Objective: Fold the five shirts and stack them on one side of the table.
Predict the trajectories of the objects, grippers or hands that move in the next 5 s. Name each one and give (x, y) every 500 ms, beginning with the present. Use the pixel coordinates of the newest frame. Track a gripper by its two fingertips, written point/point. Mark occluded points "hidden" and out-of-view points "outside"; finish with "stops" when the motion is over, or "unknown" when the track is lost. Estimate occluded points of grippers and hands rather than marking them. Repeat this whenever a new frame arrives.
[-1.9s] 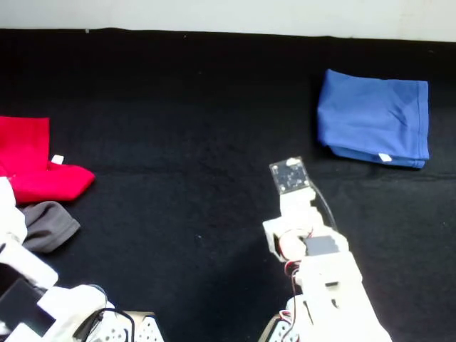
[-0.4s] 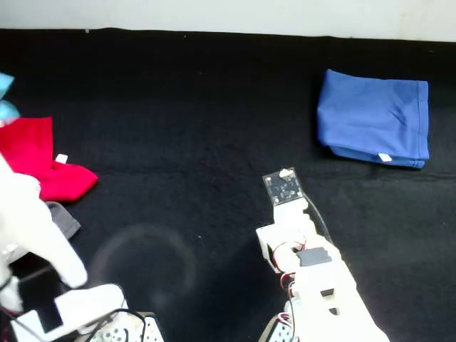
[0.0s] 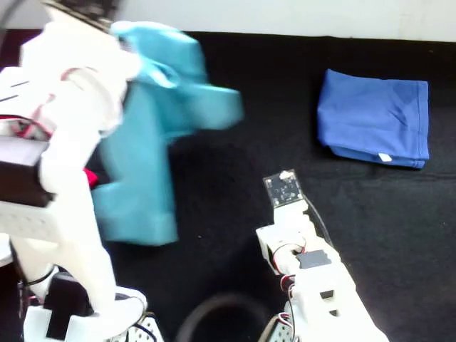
turquoise printed shirt: (152, 132) (232, 167) (216, 178) (210, 180) (210, 180) (210, 180) (210, 180) (213, 181) (216, 183) (219, 185) (229, 193)
left gripper: (123, 53)/(114, 56) (173, 120)/(165, 118) (162, 174)/(138, 168) (108, 168)/(84, 167) (110, 199)/(87, 197) (130, 214)/(114, 210) (93, 204)/(77, 204) (86, 204)/(72, 204) (79, 204)/(66, 204) (73, 204)/(61, 204) (78, 201)/(66, 201)
right gripper: (279, 248)/(287, 246) (279, 249)/(288, 247) (279, 249)/(288, 247) (279, 249)/(288, 247) (279, 249)/(288, 247) (279, 244)/(288, 242) (265, 175)/(281, 170) (254, 169)/(267, 165) (243, 163)/(253, 160) (232, 157)/(239, 155) (259, 181)/(273, 176)

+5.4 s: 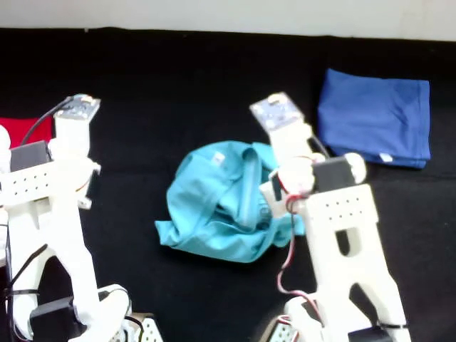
turquoise printed shirt: (237, 199) (237, 199) (237, 199) (237, 199) (237, 199) (236, 199) (227, 197) (208, 199) (198, 203) (199, 202) (199, 174)
left gripper: (82, 199)/(70, 199) (100, 199)/(82, 198) (149, 170)/(126, 169) (208, 172)/(182, 168) (217, 169)/(201, 166) (205, 160)/(198, 158) (148, 149)/(141, 149) (79, 181)/(74, 183) (63, 198)/(58, 200) (65, 193)/(60, 195) (69, 155)/(64, 157)
right gripper: (281, 201)/(299, 194) (254, 178)/(273, 171) (278, 168)/(293, 165) (333, 173)/(345, 173) (345, 192)/(356, 194) (343, 212)/(354, 214) (335, 215)/(347, 216) (301, 195)/(319, 194) (255, 170)/(274, 165) (248, 166)/(255, 164) (281, 123)/(288, 122)

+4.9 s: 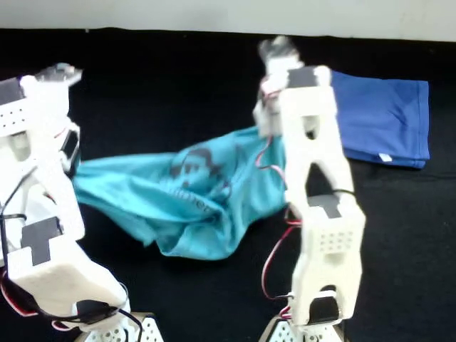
turquoise printed shirt: (201, 191) (194, 107) (207, 148) (219, 203) (221, 214) (216, 215) (215, 215) (215, 215) (216, 206) (222, 170) (239, 135)
left gripper: (74, 173)/(68, 175) (50, 82)/(44, 84) (75, 105)/(68, 107) (103, 203)/(97, 201) (109, 222)/(103, 220) (86, 226)/(80, 225) (81, 228)/(74, 227) (80, 227)/(74, 226) (82, 216)/(75, 214) (91, 171)/(85, 170) (94, 103)/(88, 102)
right gripper: (272, 135)/(279, 134) (318, 75)/(325, 75) (326, 112)/(333, 112) (311, 226)/(319, 225) (313, 251)/(333, 244) (246, 174)/(265, 165) (197, 163)/(214, 154) (195, 167)/(203, 162) (212, 151)/(219, 147) (284, 74)/(291, 73) (333, 33)/(343, 32)

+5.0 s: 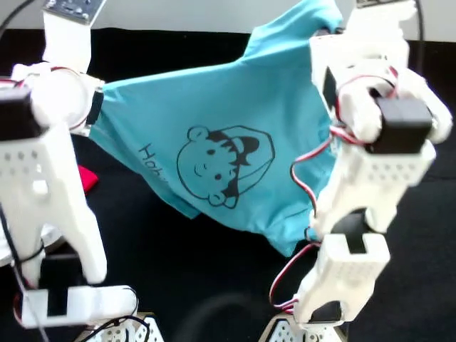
turquoise printed shirt: (239, 135) (232, 125) (247, 128) (241, 141) (254, 166) (243, 170) (222, 148) (215, 153) (219, 174) (219, 182) (219, 188)
left gripper: (94, 103)/(88, 102) (63, 93)/(55, 91) (53, 104)/(44, 103) (46, 111)/(36, 110) (23, 154)/(10, 151) (27, 151)/(12, 147) (81, 107)/(73, 104) (94, 102)/(87, 100) (110, 143)/(104, 142) (110, 175)/(104, 173) (112, 210)/(106, 208)
right gripper: (333, 33)/(343, 32) (361, 2)/(371, 1) (397, 34)/(413, 33) (403, 32)/(418, 31) (440, 97)/(448, 96) (422, 62)/(439, 60) (334, 15)/(346, 15) (301, 51)/(309, 51) (290, 94)/(298, 94) (294, 132)/(302, 131) (299, 190)/(307, 189)

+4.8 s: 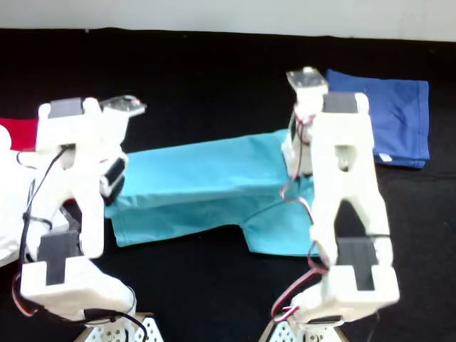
turquoise printed shirt: (219, 187) (219, 189) (219, 190) (219, 190) (219, 191) (219, 193) (219, 194) (219, 197) (220, 198) stops
left gripper: (110, 202)/(104, 200) (115, 222)/(108, 219) (123, 229)/(98, 222) (123, 209)/(109, 205) (123, 197)/(115, 194) stops
right gripper: (298, 175)/(306, 175) (300, 211)/(308, 210) (296, 222)/(318, 219) (283, 204)/(303, 200) (275, 195)/(293, 191) (275, 202)/(291, 198) (274, 208)/(289, 204) (278, 226)/(287, 223) (281, 235)/(289, 233) (284, 243)/(292, 240) (282, 235)/(295, 232)

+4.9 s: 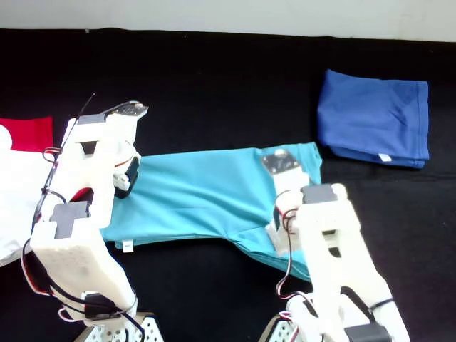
turquoise printed shirt: (221, 200) (221, 200) (221, 195) (221, 190) (221, 185) stops
left gripper: (123, 197)/(115, 194) (123, 197)/(115, 194) (123, 197)/(115, 194) (123, 197)/(115, 194) (123, 197)/(115, 194) (115, 189)/(107, 187) (113, 204)/(106, 202) (118, 225)/(111, 223) stops
right gripper: (284, 249)/(296, 246) (273, 180)/(287, 177) (277, 168)/(290, 166) (282, 157)/(292, 156) (286, 146)/(294, 145) (312, 123)/(321, 122) (300, 157)/(310, 157) (302, 216)/(310, 215) (318, 225)/(326, 224) (295, 238)/(309, 230) (278, 253)/(293, 243)

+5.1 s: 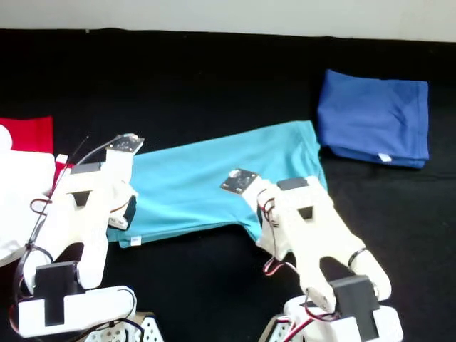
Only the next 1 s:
right gripper: (275, 256)/(291, 246) (285, 232)/(296, 224) (294, 207)/(301, 203)

